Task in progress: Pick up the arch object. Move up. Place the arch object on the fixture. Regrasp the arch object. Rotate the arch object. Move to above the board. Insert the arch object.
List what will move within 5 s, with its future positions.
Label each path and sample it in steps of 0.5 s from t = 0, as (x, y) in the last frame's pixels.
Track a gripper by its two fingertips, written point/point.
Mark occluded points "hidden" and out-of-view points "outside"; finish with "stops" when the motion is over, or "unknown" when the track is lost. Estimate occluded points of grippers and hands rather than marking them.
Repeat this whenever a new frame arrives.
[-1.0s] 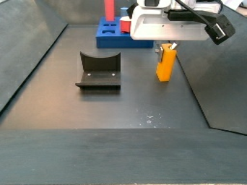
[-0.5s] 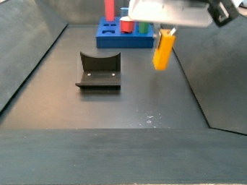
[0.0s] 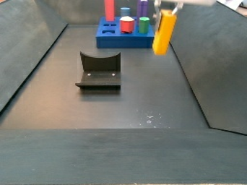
orange arch block: (164, 32) (165, 15) hidden hidden hidden hidden hidden hidden hidden hidden hidden
gripper: (154, 29)/(168, 31) (155, 6)/(170, 7) outside outside outside outside outside outside outside outside outside

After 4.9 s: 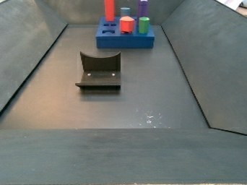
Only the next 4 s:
orange arch block: hidden (113, 0) (110, 3) (106, 8) (102, 13) (108, 17) (107, 18) (108, 23) (110, 28)
gripper: outside outside outside (104, 1)/(103, 4) (101, 10)/(99, 12) (109, 13)/(108, 16) (108, 14)/(106, 17) (110, 18)/(108, 21) (112, 27)/(111, 31)

